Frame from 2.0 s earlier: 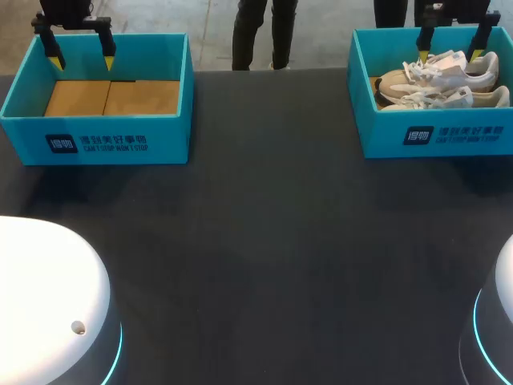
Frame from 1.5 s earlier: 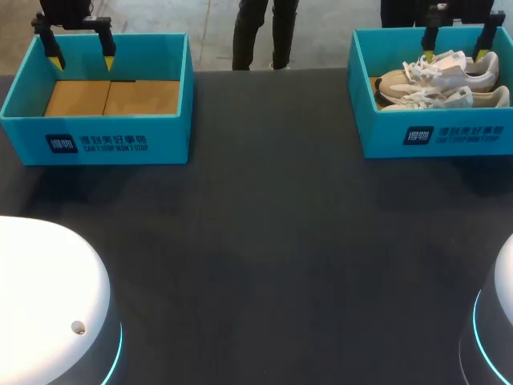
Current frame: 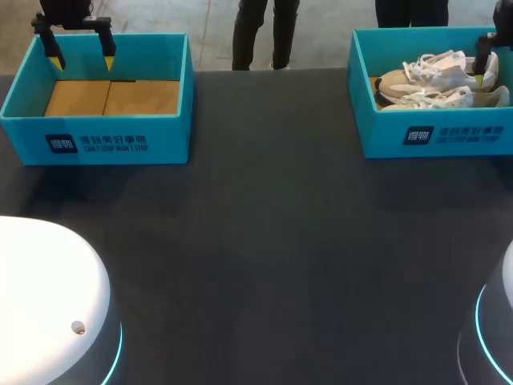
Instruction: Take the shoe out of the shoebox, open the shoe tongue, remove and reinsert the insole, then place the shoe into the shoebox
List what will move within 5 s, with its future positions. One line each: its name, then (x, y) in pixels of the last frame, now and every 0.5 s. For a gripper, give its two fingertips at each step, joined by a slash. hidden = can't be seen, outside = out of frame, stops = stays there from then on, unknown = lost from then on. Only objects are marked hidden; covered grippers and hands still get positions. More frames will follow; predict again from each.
white sneaker: (443, 110) (443, 110) (443, 110) (443, 110) (443, 110) (443, 110) (443, 110) (444, 108) (446, 101) (448, 94) (452, 78)
robot's right gripper: (481, 84)/outside (480, 81)/outside (484, 90)/outside (494, 100)/outside (494, 101)/(510, 100) (491, 105)/(508, 104) (493, 104)/(510, 103) (496, 107)/outside (494, 117)/(507, 116) (499, 112)/(504, 112) outside

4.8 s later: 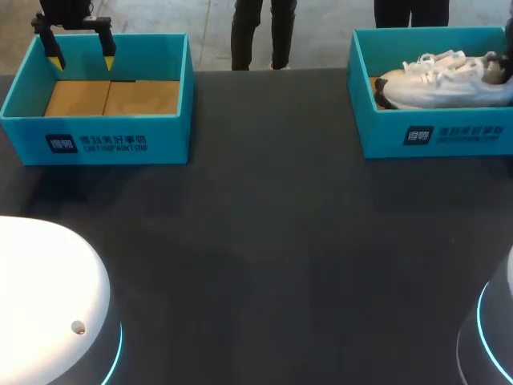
white sneaker: (449, 89) (457, 63) (454, 49) (454, 49) (450, 48) (429, 60) (398, 82) (364, 106) (326, 142) (293, 177) (283, 194)
robot's right gripper: (509, 96)/outside outside outside outside outside (503, 59)/(510, 59) (472, 77)/(479, 76) (441, 105)/(448, 105) (406, 143)/(413, 142) (374, 176)/(381, 175) (362, 191)/(369, 190)

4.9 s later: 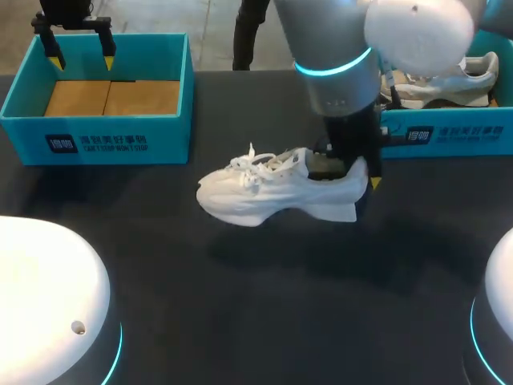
white sneaker: (283, 190) (282, 208) (280, 226) (279, 230) stops
robot's right gripper: (366, 186)/(372, 185) (353, 212)/(359, 212) (352, 222)/(358, 222) (349, 227)/(356, 227) (323, 218)/(361, 215) (311, 192)/(353, 179) (315, 197)/(348, 170) (319, 200)/(347, 169) (307, 196)/(334, 165) (323, 202)/(338, 166) (336, 197)/(341, 159)

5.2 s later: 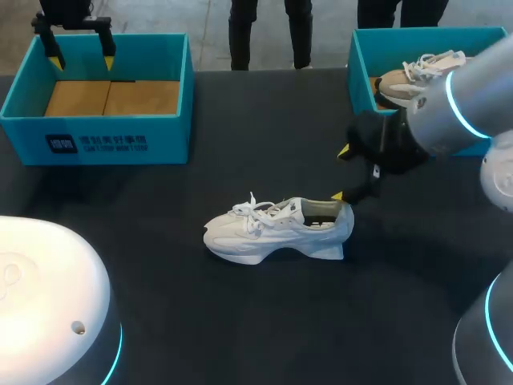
robot's right gripper: (337, 198)/(342, 160) (339, 200)/(344, 162) (351, 210)/(354, 173) (368, 226)/(368, 189) (375, 241)/(376, 203) (378, 248)/(378, 211) (378, 247)/(377, 211) (378, 247)/(377, 211) (374, 247)/(374, 211) (358, 244)/(359, 210) (346, 241)/(345, 207)

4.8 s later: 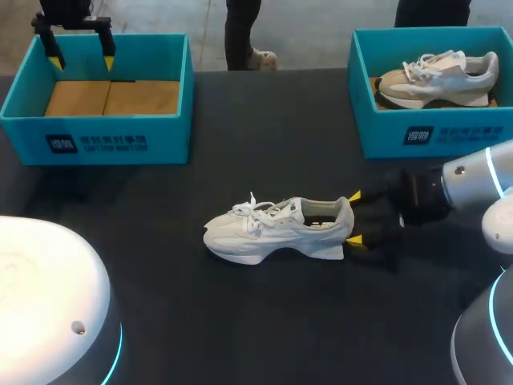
robot's left gripper: (66, 67)/(107, 66) (66, 67)/(107, 66) (66, 67)/(107, 66) (66, 67)/(107, 66) (66, 67)/(107, 66) (66, 67)/(107, 66) (69, 69)/(111, 67) (93, 80)/(136, 78) (121, 88)/(165, 86) (155, 102)/(200, 102) (193, 120)/(238, 123)
robot's right gripper: (350, 241)/(349, 207) (340, 242)/(340, 209) (330, 246)/(330, 212) (325, 250)/(325, 216) stops

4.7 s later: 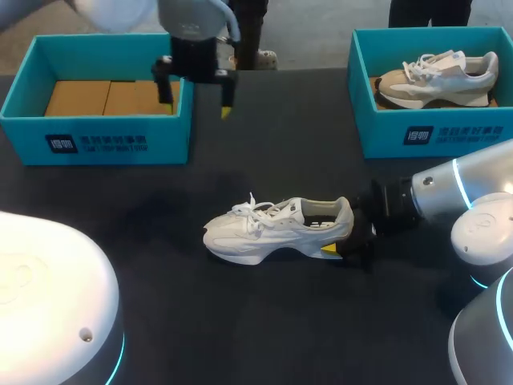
robot's left gripper: (175, 110)/(220, 112) (199, 126)/(245, 130) (213, 145)/(259, 151) (235, 168)/(279, 178) (249, 178)/(293, 188) (265, 184)/(307, 195) (271, 191)/(311, 204) (273, 201)/(313, 215) (268, 205)/(308, 218) (260, 203)/(299, 217) (254, 200)/(294, 213)

